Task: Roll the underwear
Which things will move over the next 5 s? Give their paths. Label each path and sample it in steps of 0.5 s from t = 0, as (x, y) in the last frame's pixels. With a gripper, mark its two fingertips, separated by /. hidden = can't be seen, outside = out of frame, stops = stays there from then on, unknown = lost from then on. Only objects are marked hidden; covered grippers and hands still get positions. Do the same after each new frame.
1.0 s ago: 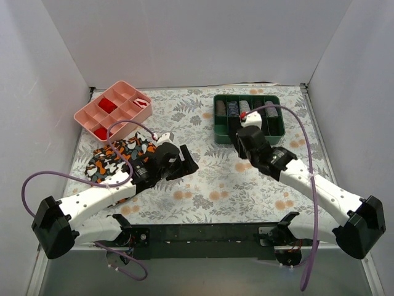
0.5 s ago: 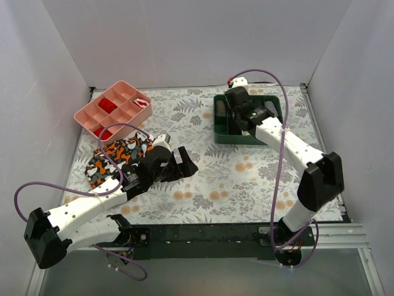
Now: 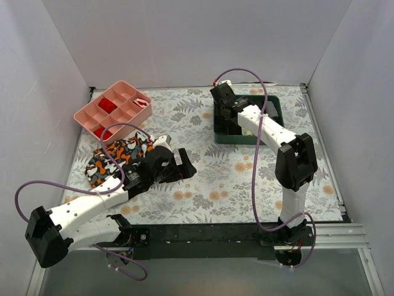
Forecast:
robot's right gripper: (228, 119)/(233, 118) (228, 123)/(233, 122) (227, 127)/(231, 126) (225, 128)/(230, 126) (220, 128)/(225, 127) (220, 131)/(224, 130) (219, 131)/(223, 131) (215, 129)/(226, 128) (220, 117)/(220, 117) (220, 125)/(220, 125) (221, 116)/(221, 116)

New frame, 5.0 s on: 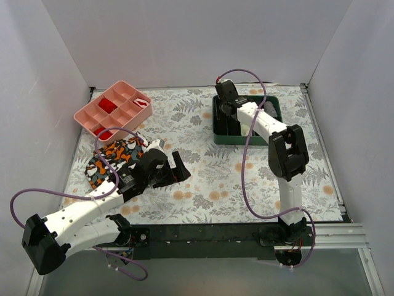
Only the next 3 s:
robot's left gripper: (169, 179)/(190, 173) (169, 180)/(189, 174) (168, 180)/(188, 174) (168, 179)/(188, 173) (162, 178)/(182, 171) (159, 159)/(180, 154) (162, 141)/(185, 140)
robot's right gripper: (221, 116)/(221, 116) (220, 121)/(220, 121) (220, 117)/(220, 117) (223, 126)/(223, 126) (224, 126)/(224, 126) (239, 132)/(255, 130) (262, 153)/(283, 156)

